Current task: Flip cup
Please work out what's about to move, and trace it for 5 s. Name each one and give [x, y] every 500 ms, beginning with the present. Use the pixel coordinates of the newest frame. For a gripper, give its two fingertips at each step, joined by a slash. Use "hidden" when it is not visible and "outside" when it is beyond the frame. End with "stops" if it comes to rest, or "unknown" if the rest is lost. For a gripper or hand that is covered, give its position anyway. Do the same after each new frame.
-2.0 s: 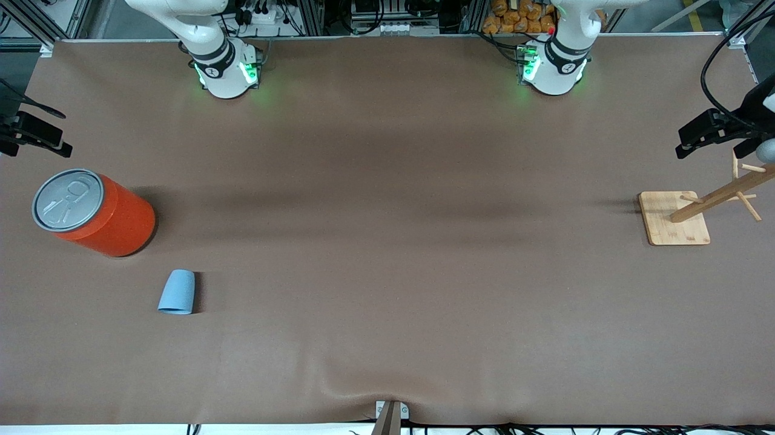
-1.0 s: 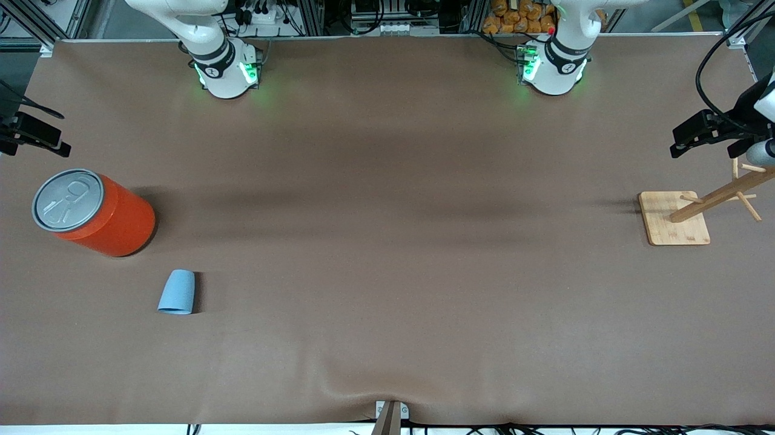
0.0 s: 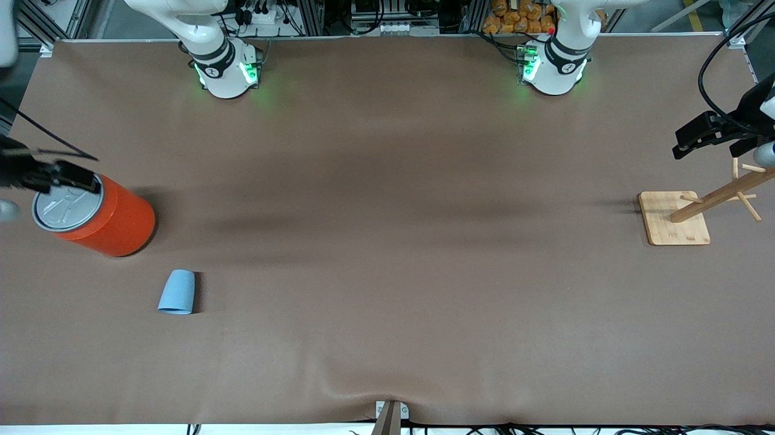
light blue cup: [178, 292] [178, 292] [178, 292] [178, 292] [178, 292] [178, 292] [178, 293] [180, 293] [205, 287] [283, 273] [366, 236]
robot's left gripper: [677, 155]/[729, 153] [677, 155]/[729, 153] [678, 155]/[730, 153] [680, 152]/[733, 149] [683, 150]/[736, 147] [685, 147]/[738, 145] [686, 145]/[740, 142] [683, 147]/[737, 144] [689, 146]/[743, 144] [697, 147]/[750, 143] [696, 150]/[749, 146]
robot's right gripper: [51, 190]/[97, 190] [94, 236]/[137, 235] [99, 262]/[138, 263] [128, 287]/[164, 286] [147, 286]/[180, 284] [150, 291]/[184, 287] [158, 292]/[190, 289] [163, 294]/[190, 290] [186, 289]/[213, 283] [263, 278]/[290, 267] [352, 231]/[375, 211]

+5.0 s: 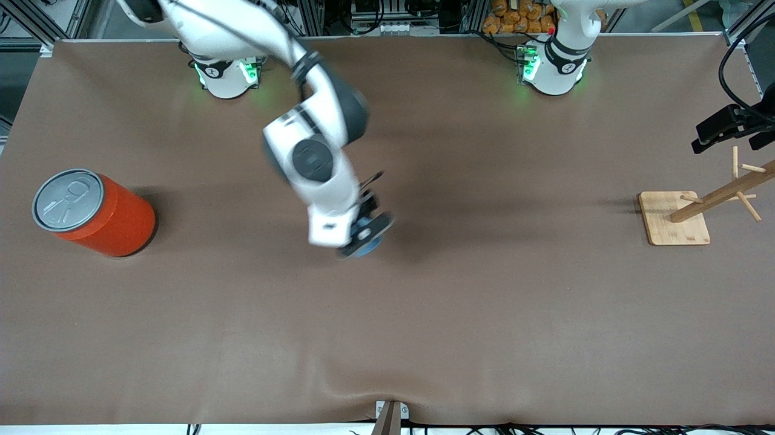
light blue cup: [364, 238] [388, 212] [404, 192] [407, 183] [406, 185] stops
robot's left gripper: [696, 150]/[749, 146] [698, 150]/[750, 146] [698, 152]/[750, 148] [692, 158]/[743, 154] [674, 166]/[723, 165] [663, 169]/[712, 170] [626, 172]/[671, 176] [576, 192]/[611, 196] [517, 210]/[543, 210] [475, 211]/[494, 206] [455, 205]/[468, 204]
robot's right gripper: [344, 236]/[368, 217] [397, 202]/[405, 177] [404, 206]/[399, 181] [410, 193]/[403, 171] [408, 194]/[401, 172] [408, 198]/[401, 176] [410, 200]/[403, 178] [410, 202]/[402, 174] [380, 196]/[376, 162] [277, 211]/[288, 170] [137, 225]/[166, 186]

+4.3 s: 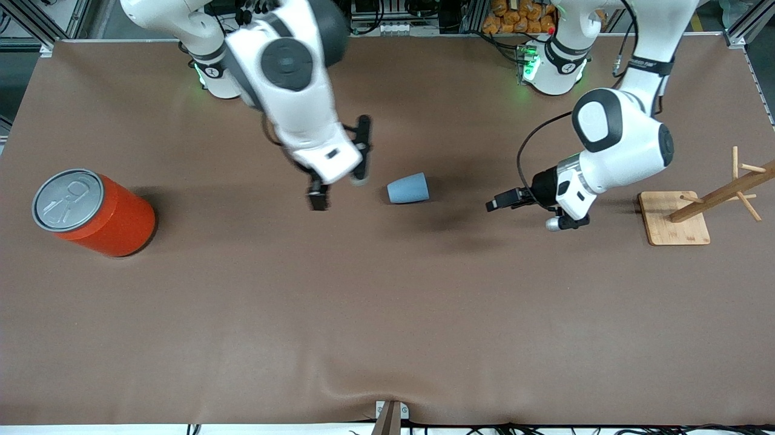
light blue cup: [408, 190] [408, 190] [408, 190] [408, 190] [408, 190] [408, 190] [408, 190] [409, 195] [409, 199] [455, 209] [502, 219]
robot's left gripper: [488, 208]/[510, 205] [457, 208]/[472, 205] [449, 197]/[461, 197] [439, 183]/[448, 185] [434, 180]/[439, 183] [430, 182]/[434, 185] [422, 188]/[424, 190] [416, 187]/[417, 188] [420, 196]/[420, 196] [439, 205]/[439, 205] [503, 213]/[503, 213]
robot's right gripper: [325, 204]/[330, 166] [198, 223]/[220, 182] [72, 195]/[115, 165] [31, 115]/[87, 117] outside/[54, 114] [20, 140]/[69, 147] stops

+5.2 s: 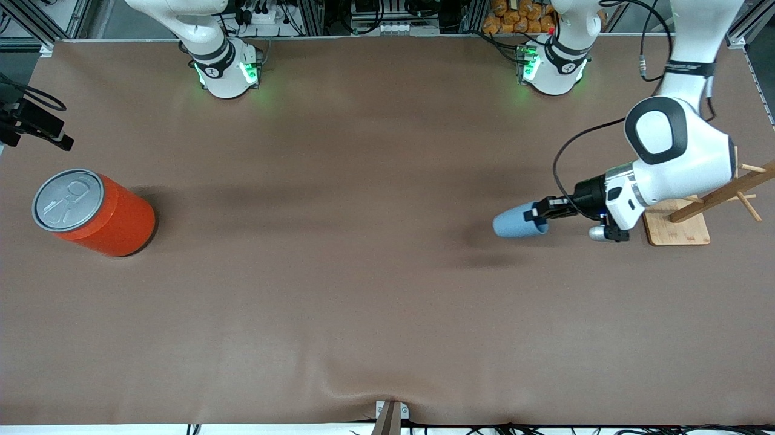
light blue cup: [519, 222] [545, 224] [571, 226] [586, 229] [584, 232] [582, 236] [585, 235] stops
robot's left gripper: [526, 218]/[527, 218] [572, 219]/[574, 219] [586, 224]/[588, 224] [578, 225]/[579, 225] [575, 232]/[577, 232] [573, 236]/[575, 236] [578, 238]/[579, 237] [578, 238]/[581, 238] [571, 240]/[590, 237] [582, 232]/[617, 226] [615, 208]/[659, 201]

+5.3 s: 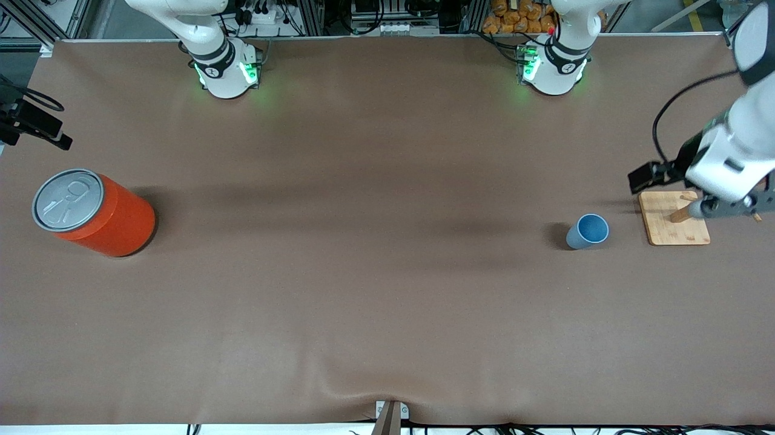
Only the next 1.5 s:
robot's left gripper: [634, 189]/[683, 183] [654, 148]/[711, 142] [684, 150]/[740, 141] [682, 145]/[737, 136]

